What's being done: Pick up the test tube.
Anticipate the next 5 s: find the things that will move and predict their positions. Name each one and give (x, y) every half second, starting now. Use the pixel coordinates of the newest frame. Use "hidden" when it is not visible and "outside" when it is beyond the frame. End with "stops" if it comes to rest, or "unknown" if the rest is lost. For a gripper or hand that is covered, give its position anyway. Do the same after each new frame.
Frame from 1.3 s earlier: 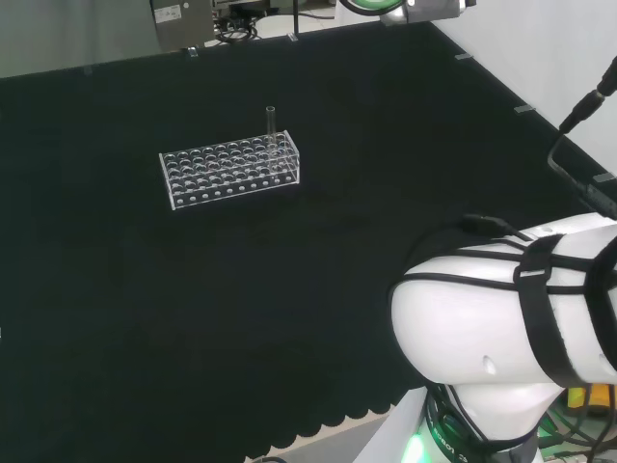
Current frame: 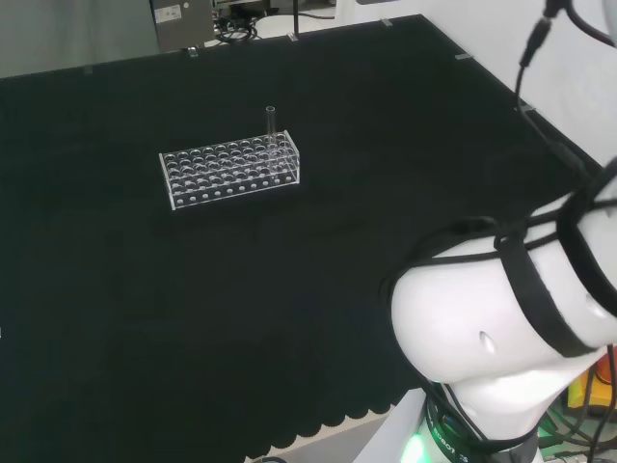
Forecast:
robot's hand: outside outside (281, 20) (279, 60) (275, 94) (275, 113) (276, 118) (271, 123) (270, 130) stops

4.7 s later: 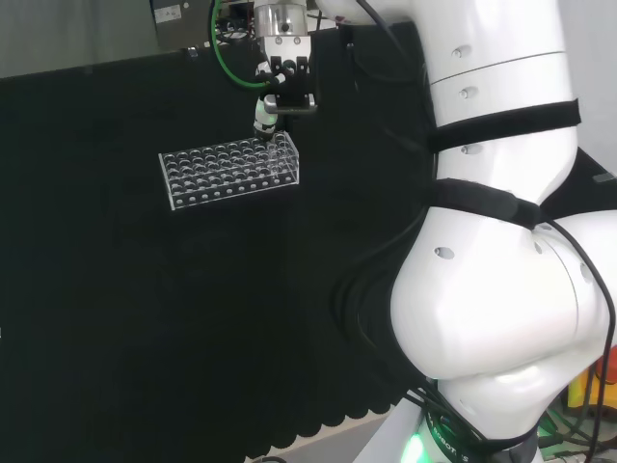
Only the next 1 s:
clear glass test tube: (273, 137) (270, 134) (271, 124)
robot's hand: (262, 131) (269, 125) (274, 115)

